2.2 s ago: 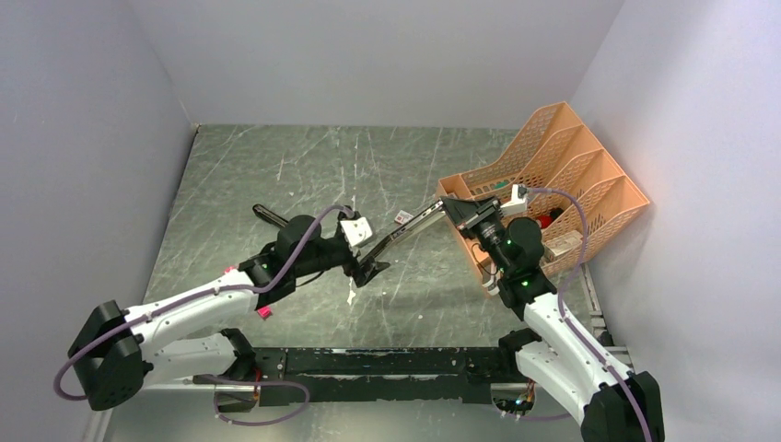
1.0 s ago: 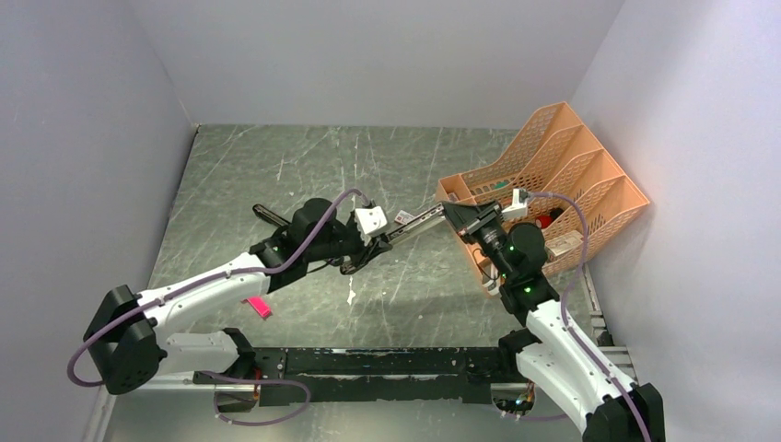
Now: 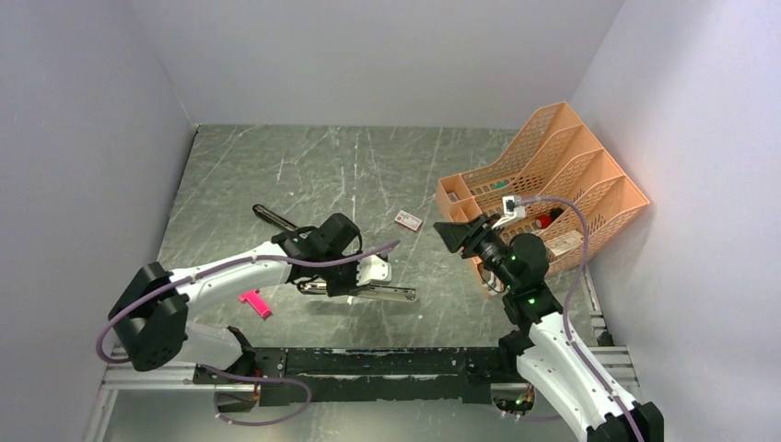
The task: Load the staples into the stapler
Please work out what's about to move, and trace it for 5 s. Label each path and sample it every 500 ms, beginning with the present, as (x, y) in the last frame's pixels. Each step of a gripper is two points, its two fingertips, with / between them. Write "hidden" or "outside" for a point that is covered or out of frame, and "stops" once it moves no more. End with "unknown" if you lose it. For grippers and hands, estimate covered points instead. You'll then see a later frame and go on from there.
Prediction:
opened silver stapler: (358, 291) (359, 294) (359, 295) (359, 295) (359, 295) (359, 295) (343, 291) (318, 280) (300, 265) stops
robot's left gripper: (358, 285)/(357, 293) (360, 288)/(359, 297) (359, 283)/(358, 298) (340, 214)/(360, 243) (280, 195)/(314, 208) (276, 197)/(310, 207) stops
robot's right gripper: (437, 222)/(446, 222) (430, 237)/(440, 236) (428, 243)/(440, 241) (393, 267)/(407, 253) (377, 291)/(386, 271) (384, 298)/(389, 284) (381, 296)/(382, 291) (337, 287)/(340, 282) (319, 277)/(322, 273) (314, 278)/(320, 269) (333, 268)/(343, 254)

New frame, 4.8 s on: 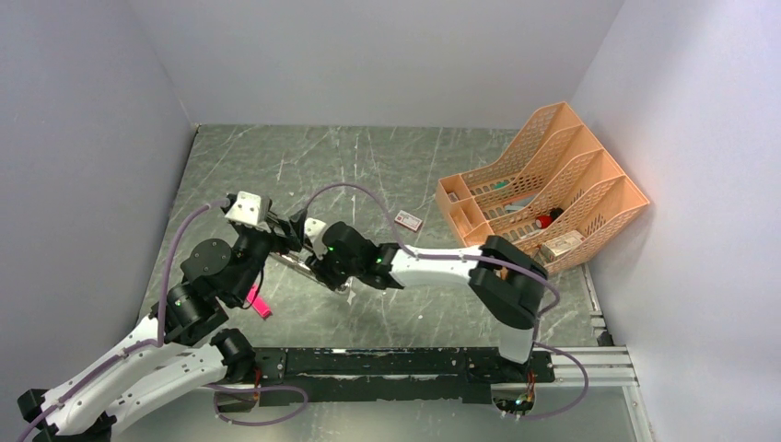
red and white staple box: (409, 221) (409, 221) (409, 221) (408, 222) (407, 224) (403, 229) (399, 235) (391, 245) (389, 247) (387, 240) (387, 237)
robot's left gripper: (272, 198)/(305, 206) (278, 198)/(312, 207) (284, 201)/(317, 211) (286, 201)/(320, 212) (289, 202)/(321, 212) (290, 200)/(325, 209) (305, 214)/(328, 210) (340, 225)/(345, 221) (358, 222)/(361, 220) (363, 223)/(367, 221) (369, 235)/(374, 232)
robot's right gripper: (318, 277)/(326, 265) (388, 225)/(406, 213) (400, 222)/(418, 208) (405, 229)/(419, 217) (406, 228)/(417, 217) (406, 228)/(415, 219) (397, 243)/(404, 233) (390, 251)/(396, 240) (390, 251)/(395, 240) (390, 246)/(395, 235) (388, 242)/(394, 231)

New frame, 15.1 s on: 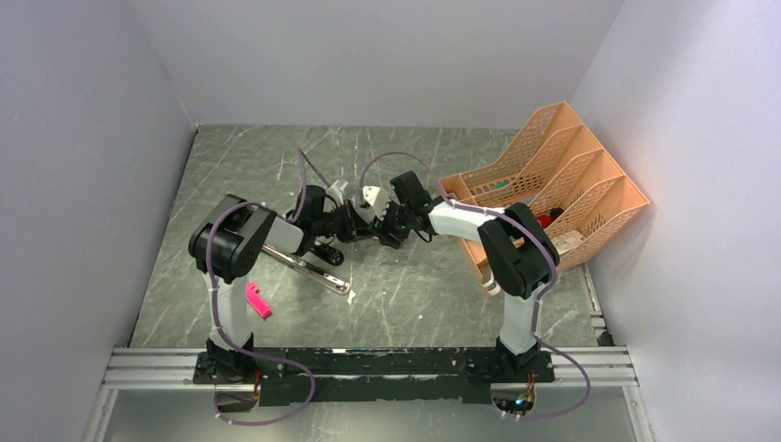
red and white staple box: (381, 234) (381, 235) (379, 232) (376, 230) (373, 229) (365, 225) (354, 219) stops
robot's left gripper: (378, 234)/(378, 234) (372, 232)/(373, 232) (372, 226)/(372, 226) (371, 223)/(371, 223) (367, 221)/(367, 221) (359, 222)/(359, 222) (344, 213)/(344, 212) (339, 211)/(342, 209) (331, 198)/(339, 193) (312, 174)/(323, 172) (291, 197)/(305, 197)
robot's right gripper: (382, 242)/(389, 227) (388, 244)/(395, 228) (389, 244)/(393, 230) (389, 244)/(393, 231) (389, 243)/(393, 232) (389, 243)/(393, 232) (389, 243)/(393, 232) (390, 243)/(395, 232) (394, 245)/(400, 230) (396, 227)/(411, 217) (392, 222)/(410, 225)

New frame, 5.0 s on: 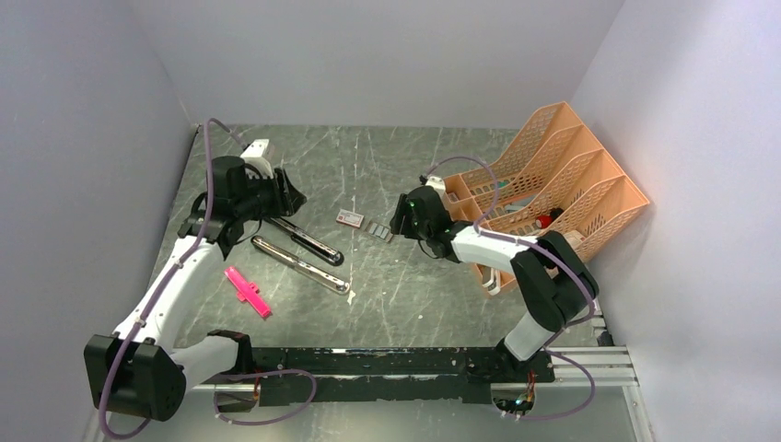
robot's right gripper: (392, 222)/(410, 225) (388, 228)/(403, 233) (387, 232)/(398, 235) (388, 232)/(394, 234) (391, 235)/(394, 236) (395, 236)/(395, 236) (398, 233)/(398, 233) (400, 236)/(400, 236) (400, 235)/(406, 233) (405, 222)/(415, 219) (377, 233)/(387, 228)

